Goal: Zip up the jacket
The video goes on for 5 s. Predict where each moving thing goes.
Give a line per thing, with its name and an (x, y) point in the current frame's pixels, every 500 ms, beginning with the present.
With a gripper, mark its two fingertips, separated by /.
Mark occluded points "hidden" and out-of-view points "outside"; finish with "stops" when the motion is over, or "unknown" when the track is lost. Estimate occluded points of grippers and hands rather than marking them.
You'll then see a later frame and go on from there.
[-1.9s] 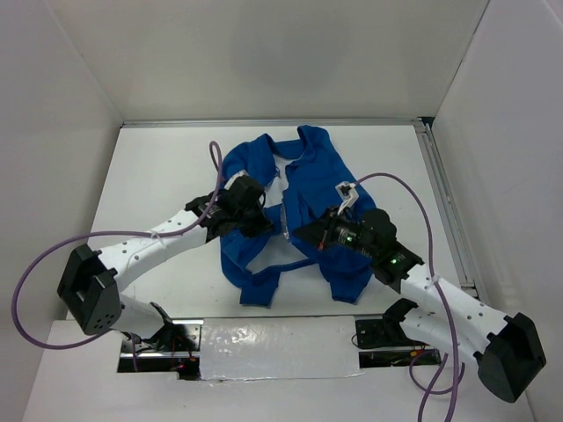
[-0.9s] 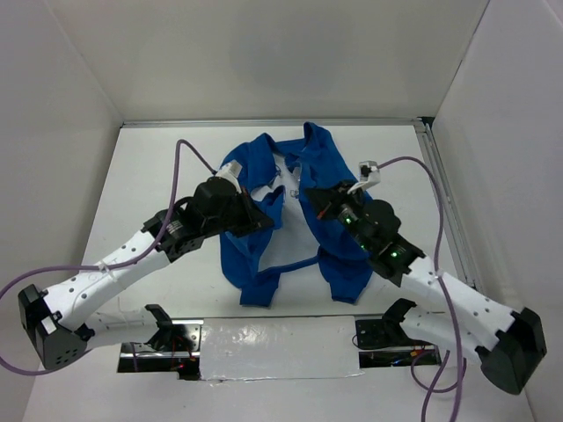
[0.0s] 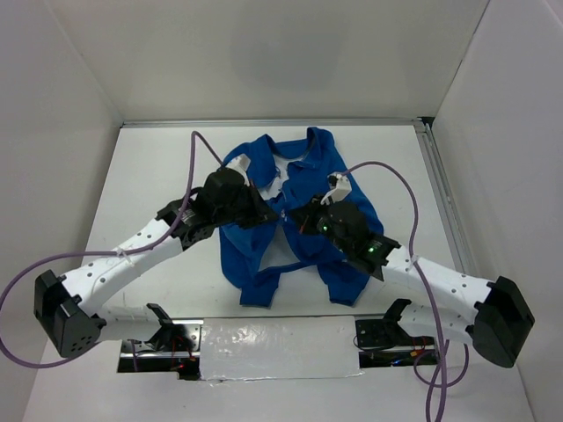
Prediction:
robot's left gripper: (277, 215)/(277, 215) (277, 219)/(277, 219) (270, 221)/(270, 221) (284, 220)/(284, 220) (291, 225)/(291, 225) (290, 227)/(290, 227) (272, 219)/(272, 219) (281, 216)/(281, 216) (284, 215)/(284, 215) stops
robot's right gripper: (291, 211)/(291, 211) (293, 179)/(293, 179) (310, 201)/(310, 201) (297, 227)/(297, 227) (303, 195)/(303, 195) (311, 185)/(311, 185) (318, 209)/(318, 209) (306, 222)/(306, 222) stops

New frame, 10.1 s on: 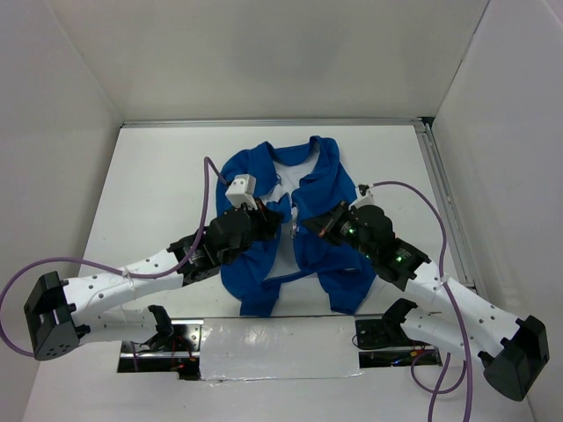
robot's left gripper: (281, 213)/(281, 213) (281, 216)/(281, 216) (280, 217)/(280, 217) (280, 217)/(280, 217) (281, 218)/(281, 218) (280, 218)/(280, 218) (281, 219)/(281, 219) (282, 220)/(282, 220) (281, 225)/(281, 225) (283, 227)/(283, 227) (284, 231)/(284, 231)

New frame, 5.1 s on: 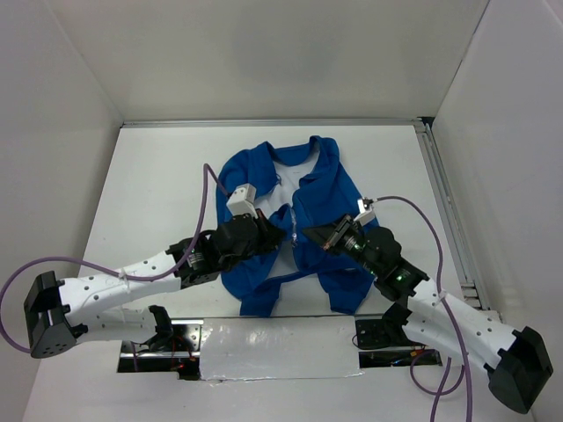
robot's left gripper: (284, 232)/(284, 232) (284, 233)/(284, 233) (287, 232)/(287, 232) (288, 238)/(288, 238) (288, 248)/(288, 248) (289, 244)/(289, 244) (281, 241)/(281, 241) (280, 242)/(280, 242) (280, 242)/(280, 242) (279, 243)/(279, 243) (277, 247)/(277, 247)
robot's right gripper: (303, 229)/(303, 229) (304, 227)/(304, 227) (300, 228)/(300, 228) (305, 226)/(305, 226) (305, 224)/(305, 224) (299, 227)/(304, 228) (289, 242)/(313, 238) (281, 261)/(308, 255) (279, 257)/(296, 253) (289, 253)/(289, 253) (294, 253)/(294, 253)

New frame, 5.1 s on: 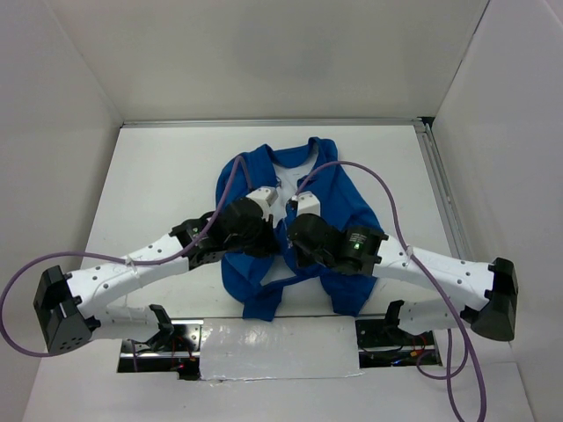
robot's left gripper: (278, 248)/(278, 248) (276, 245)/(279, 246) (261, 242)/(286, 256) (263, 230)/(282, 258) (270, 223)/(287, 248) (276, 228)/(287, 245) (282, 235)/(282, 235) (276, 238)/(276, 238) (270, 247)/(270, 247) (268, 262)/(268, 262) (261, 263)/(261, 263)
robot's right gripper: (297, 250)/(297, 250) (294, 243)/(294, 243) (293, 248)/(293, 248) (293, 240)/(293, 240) (291, 241)/(291, 241) (292, 240)/(292, 240) (291, 237)/(291, 237) (284, 228)/(284, 228) (292, 214)/(292, 214) (334, 131)/(334, 131) (318, 122)/(318, 122)

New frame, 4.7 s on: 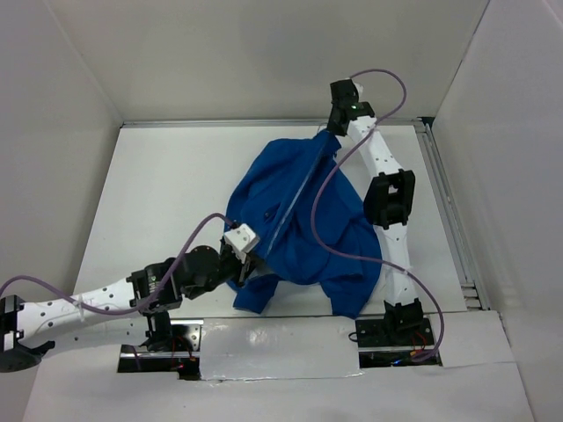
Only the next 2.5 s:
blue zip jacket: (305, 224) (302, 221) (295, 230) stops
robot's left gripper: (264, 260)/(264, 260) (258, 272)/(260, 273) (219, 290)/(245, 293) (205, 248)/(234, 241) (207, 221)/(232, 210) (197, 217)/(222, 206)
robot's right gripper: (338, 132)/(338, 132) (309, 119)/(320, 120) (336, 78)/(364, 86) (398, 161)/(421, 182) (407, 169)/(430, 191) (407, 173)/(430, 195)

